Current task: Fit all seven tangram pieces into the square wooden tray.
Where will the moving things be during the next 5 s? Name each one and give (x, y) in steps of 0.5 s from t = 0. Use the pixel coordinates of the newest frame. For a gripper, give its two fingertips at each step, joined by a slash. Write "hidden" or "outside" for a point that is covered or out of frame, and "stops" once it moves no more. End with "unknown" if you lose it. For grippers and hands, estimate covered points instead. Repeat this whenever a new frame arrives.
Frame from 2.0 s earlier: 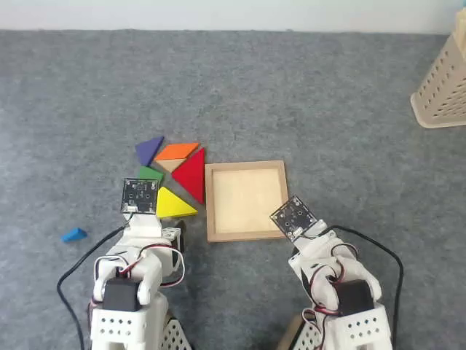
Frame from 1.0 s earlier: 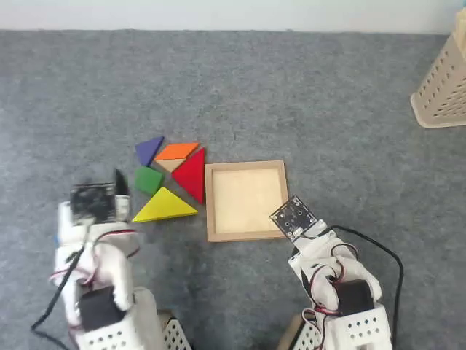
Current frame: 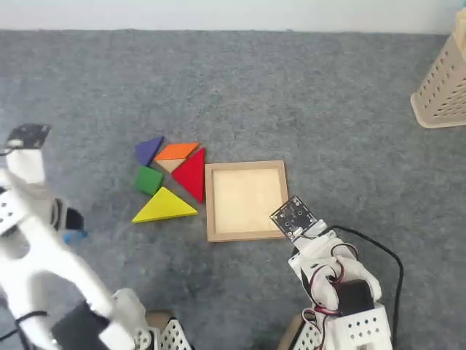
red triangle: (192, 175) (192, 175) (192, 175) (192, 175) (192, 175) (192, 175) (195, 175) (199, 176) (204, 176) (208, 176) (208, 177)
square wooden tray: (247, 201) (247, 201) (247, 201) (247, 201) (247, 201) (247, 201) (248, 201) (248, 203) (250, 204) (255, 205) (256, 206)
green square: (149, 180) (149, 180) (149, 180) (149, 180) (149, 180) (148, 181) (144, 182) (140, 184) stops
left gripper: (42, 220)/(82, 227) (42, 238)/(92, 238) (82, 194)/(131, 195) (148, 171)/(189, 181) (167, 168)/(213, 173) (163, 173)/(209, 176) (166, 173)/(213, 176) (172, 172)/(218, 175) (177, 169)/(223, 172) (176, 162)/(224, 163) (175, 168)/(221, 171)

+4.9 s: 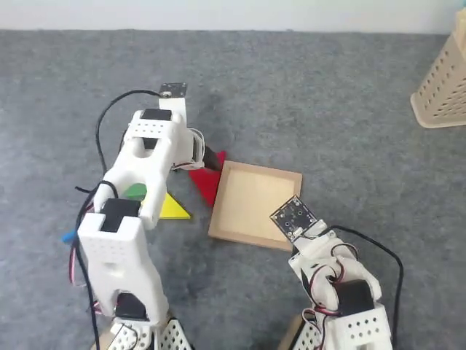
red triangle: (208, 176) (209, 177) (209, 177) (209, 177) (210, 178) (212, 179) (204, 176) (197, 174) (187, 173) (173, 177) (173, 177)
square wooden tray: (255, 205) (262, 210) (262, 210) (262, 210) (262, 210) (262, 210) (260, 207) (258, 203) (250, 196) (237, 184) (237, 184)
left gripper: (173, 167)/(219, 169) (183, 171)/(230, 177) (183, 171)/(228, 179) (186, 171)/(222, 180) (191, 169)/(221, 177) (194, 163)/(225, 171) (197, 164)/(228, 171) (200, 164)/(230, 171) (195, 162)/(224, 168) (173, 155)/(205, 156) (154, 154)/(192, 151)

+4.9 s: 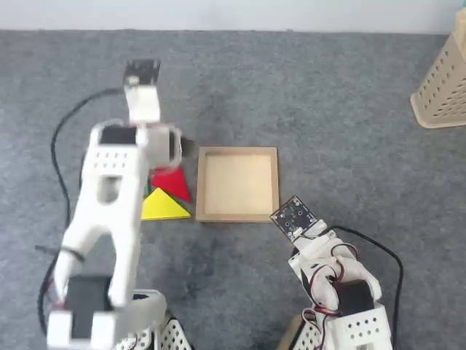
red triangle: (173, 177) (173, 177) (173, 177) (171, 177) (170, 177) (170, 175) (171, 175) (173, 176) (178, 177) (186, 176) (192, 175)
left gripper: (154, 152)/(193, 149) (151, 164)/(187, 159) (149, 176)/(182, 169) (149, 178)/(183, 171) (149, 178)/(183, 172) (149, 174)/(183, 168) (150, 173)/(185, 168) (153, 175)/(188, 173) (160, 174)/(194, 175) (176, 167)/(203, 170) (189, 163)/(211, 168)

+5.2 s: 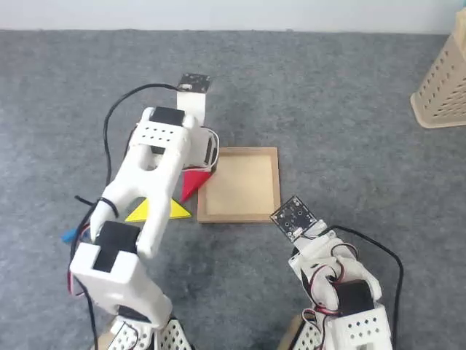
red triangle: (193, 174) (193, 174) (193, 174) (195, 174) (207, 176) (218, 178) (221, 178) (221, 178) (221, 178) (221, 178) (233, 181)
square wooden tray: (239, 184) (239, 184) (239, 184) (239, 184) (248, 186) (256, 188) (257, 188) (257, 188) (257, 188) (257, 188) (263, 190)
left gripper: (191, 165)/(213, 171) (183, 162)/(202, 164) (171, 175)/(182, 175) (174, 176)/(184, 177) (189, 178)/(199, 180) (209, 178)/(220, 181) (224, 176)/(234, 180) (206, 155)/(216, 157) (205, 167)/(214, 170) (202, 168)/(211, 171) (210, 170)/(220, 173)

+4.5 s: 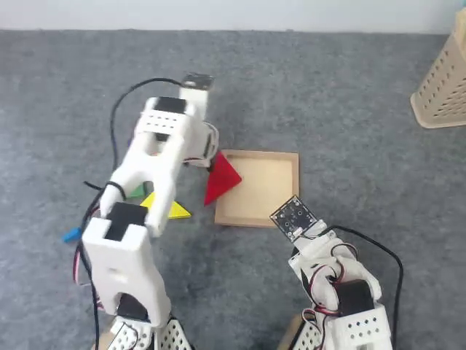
red triangle: (221, 178) (233, 181) (244, 185) (249, 187) (250, 190) (251, 190) (252, 190) (250, 189) (241, 185) (230, 178) (228, 176)
square wooden tray: (257, 188) (263, 190) (269, 192) (271, 192) (271, 192) (271, 192) (271, 192) (270, 191) (263, 183) (252, 173) (250, 171)
left gripper: (202, 168)/(211, 171) (210, 170)/(220, 173) (219, 173)/(228, 176) (226, 176)/(236, 180) (233, 179)/(242, 184) (235, 172)/(245, 176) (236, 164)/(247, 169) (236, 158)/(247, 162) (226, 156)/(237, 159) (198, 144)/(208, 148) (215, 145)/(226, 149)

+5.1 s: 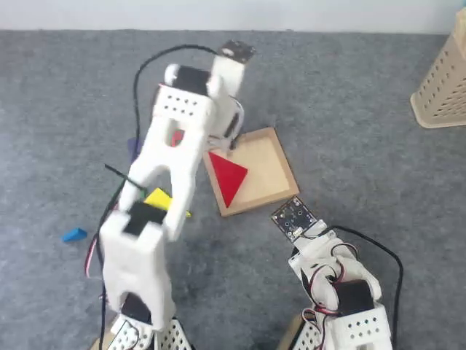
red triangle: (228, 176) (228, 176) (229, 176) (230, 171) (232, 167) (226, 165) (203, 159) (198, 166) stops
square wooden tray: (250, 171) (250, 170) (250, 170) (251, 167) (252, 164) (247, 163) (225, 162) (220, 168) stops
left gripper: (221, 146)/(232, 149) (221, 170)/(238, 177) (221, 195)/(244, 205) (218, 193)/(244, 202) (217, 186)/(241, 193) (212, 186)/(231, 190) (181, 185)/(198, 188) (165, 184)/(185, 190) (147, 187)/(166, 209) (136, 188)/(155, 219) (142, 187)/(158, 220)

